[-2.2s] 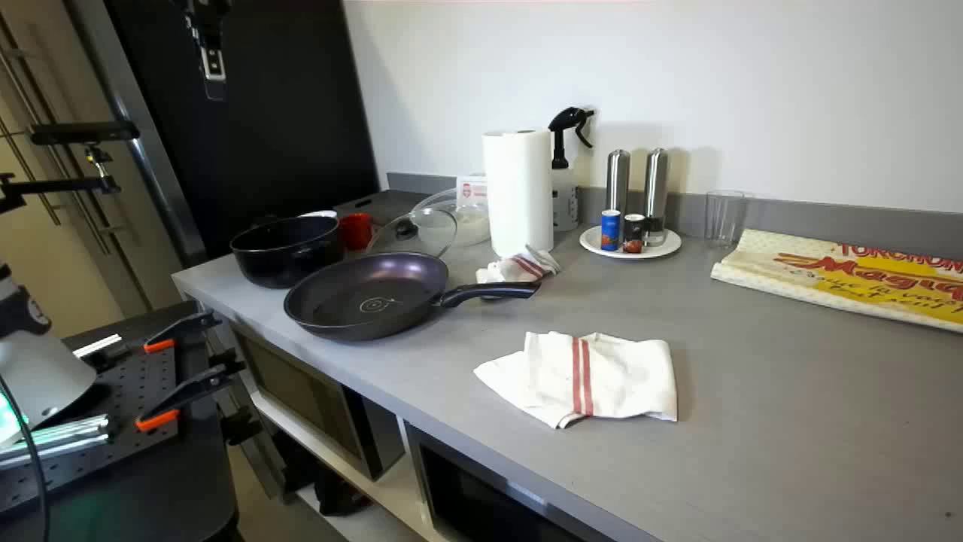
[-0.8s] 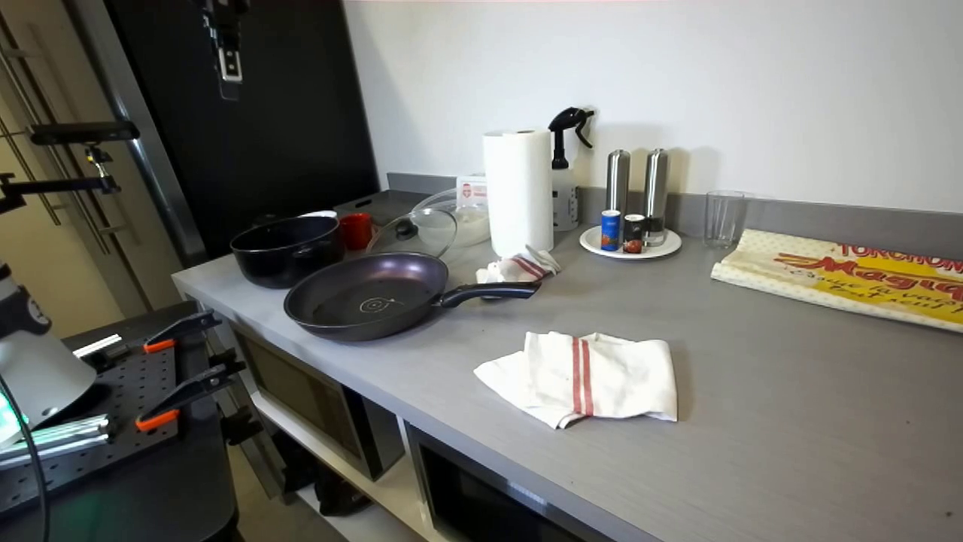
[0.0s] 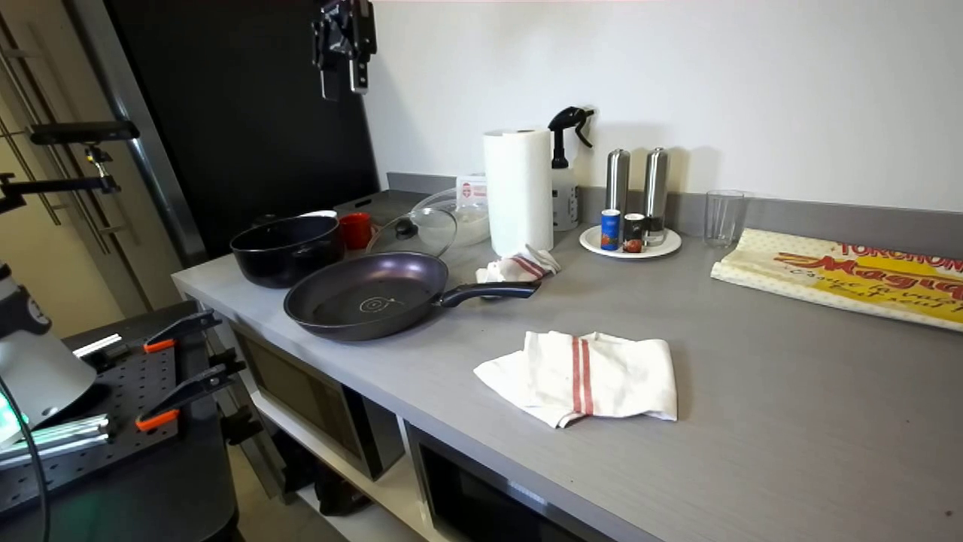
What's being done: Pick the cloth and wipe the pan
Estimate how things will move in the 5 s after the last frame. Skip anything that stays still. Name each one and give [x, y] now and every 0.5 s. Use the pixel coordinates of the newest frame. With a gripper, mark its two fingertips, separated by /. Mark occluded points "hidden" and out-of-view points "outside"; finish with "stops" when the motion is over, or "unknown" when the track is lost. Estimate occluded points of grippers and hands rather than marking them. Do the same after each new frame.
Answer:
gripper: [360, 93]/[334, 101] [432, 121]/[395, 122] [489, 148]/[445, 145] [522, 174]/[478, 170] [536, 203]/[494, 199] [540, 229]/[500, 223] [538, 249]/[500, 240] [535, 270]/[499, 259] [530, 278]/[496, 267] [532, 269]/[502, 260] [521, 272]/[512, 269]

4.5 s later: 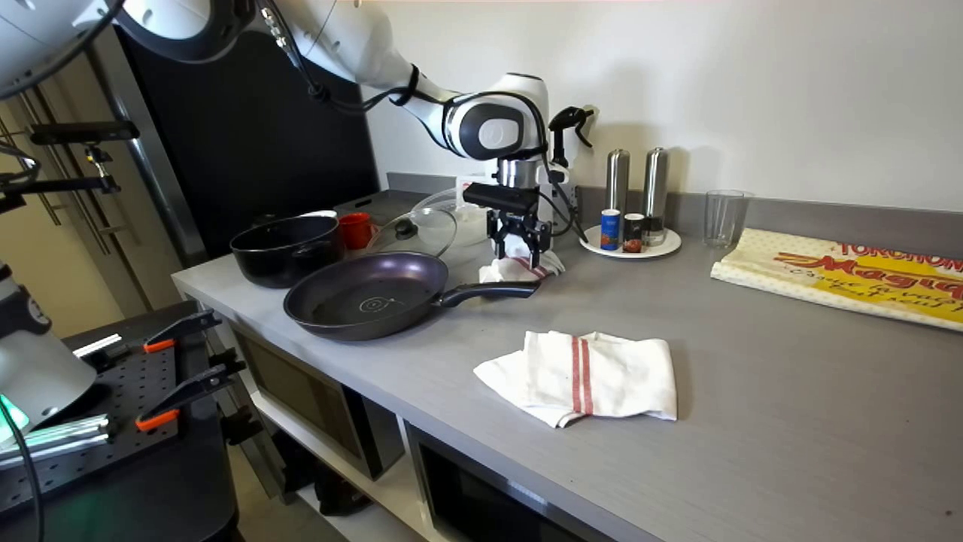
crumpled white cloth with red stripes: [521, 269] [525, 265] [530, 260] [528, 252] [515, 237] [495, 224] [449, 227] [405, 241] [373, 262] [372, 264] [370, 270]
gripper: [532, 269]/[501, 260] [521, 272]/[511, 269] [523, 270]/[519, 268] [533, 245]/[529, 244] [528, 220]/[524, 219] [496, 220]/[491, 219] [450, 218]/[445, 218] [404, 231]/[399, 231] [373, 254]/[368, 254] stops

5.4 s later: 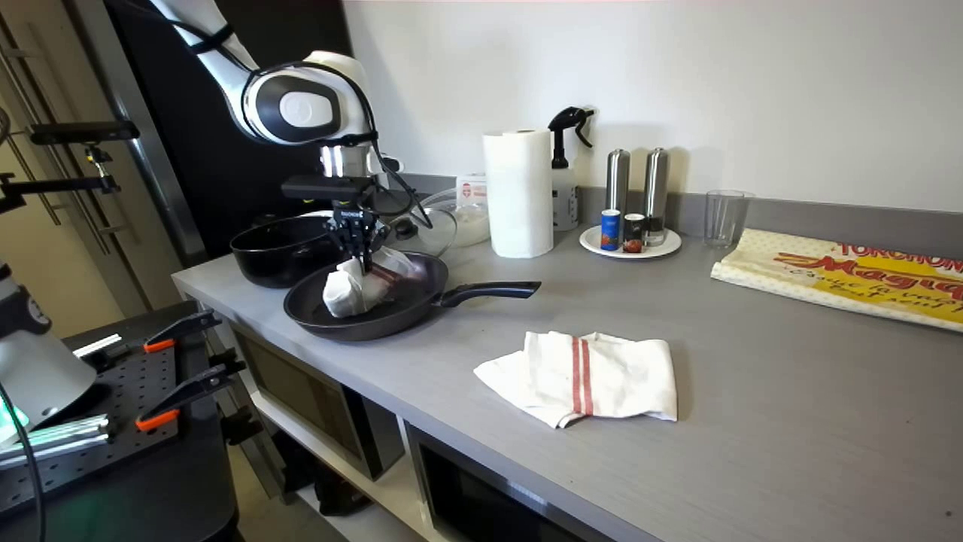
crumpled white cloth with red stripes: [366, 283] [368, 296] [371, 300] [375, 300] [389, 300] [389, 299] [377, 286] [368, 279] [381, 285] [392, 292] [396, 298]
gripper: [367, 273]/[362, 273] [367, 298]/[363, 298] [370, 304]/[366, 304] [378, 306]/[373, 306] [396, 313]/[391, 313] [398, 311]/[393, 311] [383, 291]/[379, 292] [370, 285]/[365, 286] [378, 288]/[374, 289] [401, 301]/[396, 301] [410, 316]/[405, 315]

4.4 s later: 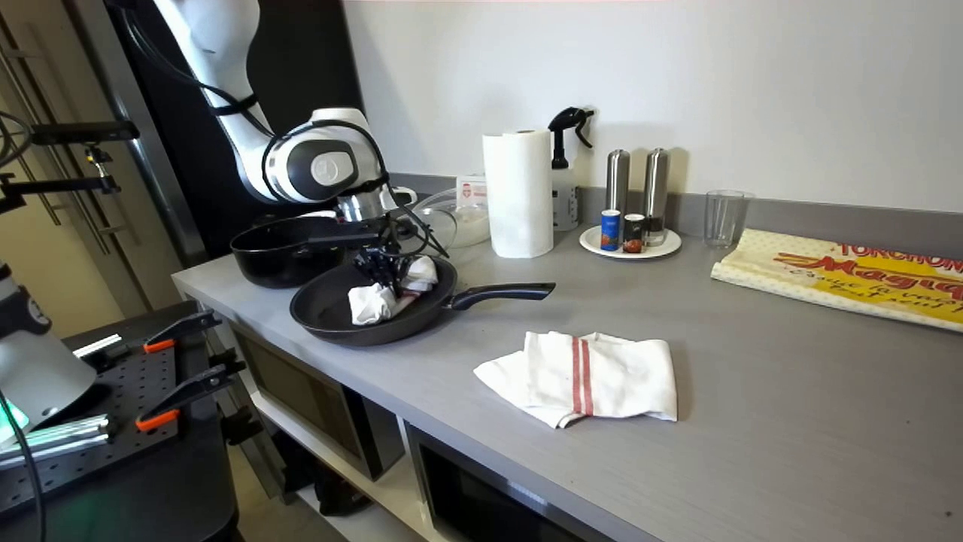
crumpled white cloth with red stripes: [391, 291] [395, 297] [400, 303] [387, 298] [370, 292] [350, 288] [339, 291] [351, 300] [372, 309] [392, 314] [393, 312]
gripper: [397, 298]/[393, 298] [409, 313]/[405, 312] [407, 320]/[402, 319] [393, 307]/[389, 307] [378, 297]/[373, 298] [358, 295]/[353, 296] [349, 298]/[344, 298] [360, 308]/[355, 308] [375, 320]/[371, 320] [394, 328]/[390, 327] [400, 323]/[396, 322]

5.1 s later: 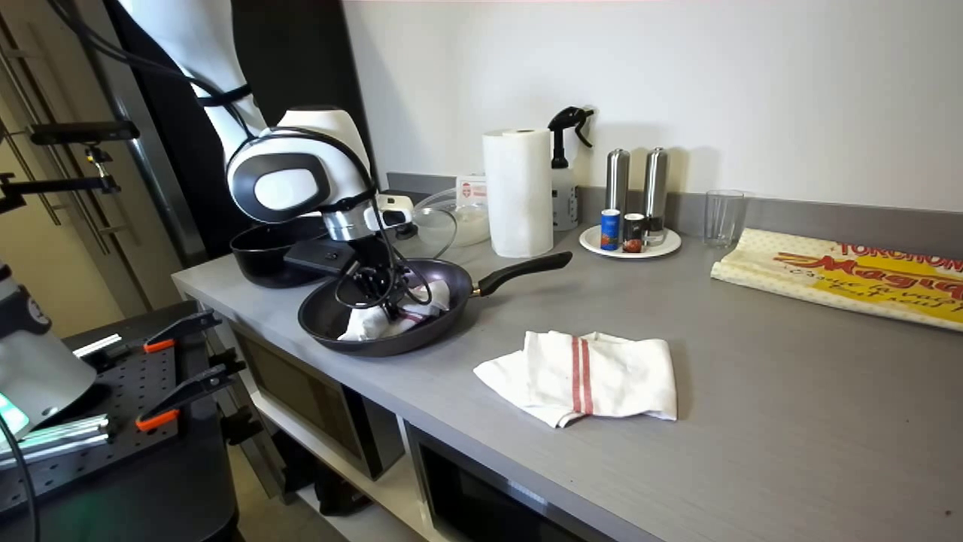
crumpled white cloth with red stripes: [393, 312] [376, 302] [360, 293] [352, 289] [344, 284] [337, 282] [332, 281] [339, 269] [354, 250] [380, 236] [413, 228]
dark frying pan: [403, 303] [403, 303] [402, 302] [392, 297] [382, 292] stops
gripper: [396, 320]/[392, 319] [378, 305]/[374, 305] [361, 298]/[357, 298] [350, 292]/[345, 292] [344, 289]/[339, 289] [344, 289]/[339, 288] [339, 280]/[334, 280] [328, 267]/[323, 267] [339, 247]/[334, 247] [374, 229]/[369, 229] [405, 220]/[401, 221]

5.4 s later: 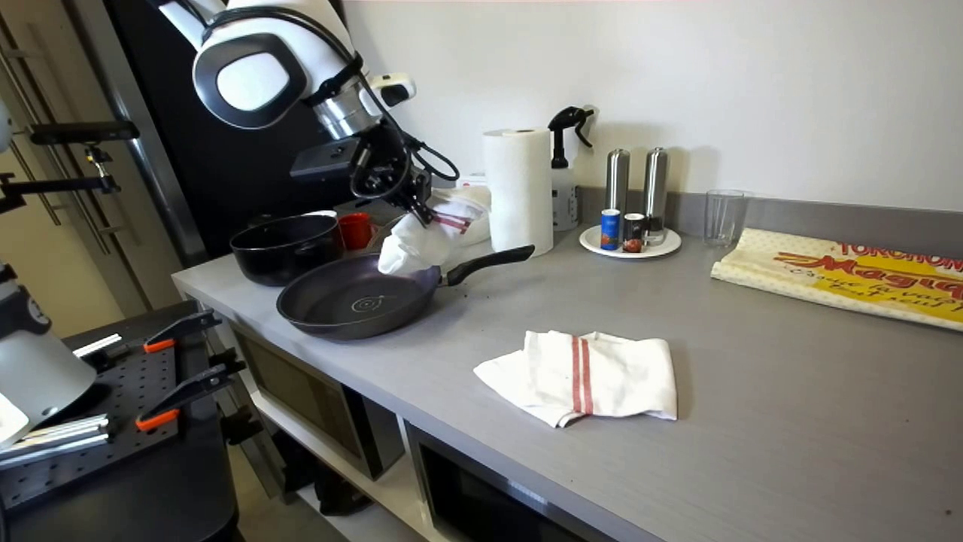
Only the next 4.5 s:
crumpled white cloth with red stripes: [433, 230] [466, 244] [487, 261] [507, 278] [527, 295] [521, 295] [516, 294] stops
gripper: [429, 224]/[425, 224] [464, 233]/[459, 232] [502, 266]/[498, 264] [527, 285]/[522, 283] [524, 302]/[520, 300] [528, 303]/[517, 298] [534, 307]/[504, 294] [521, 301]/[485, 288] [491, 281]/[456, 271] unknown

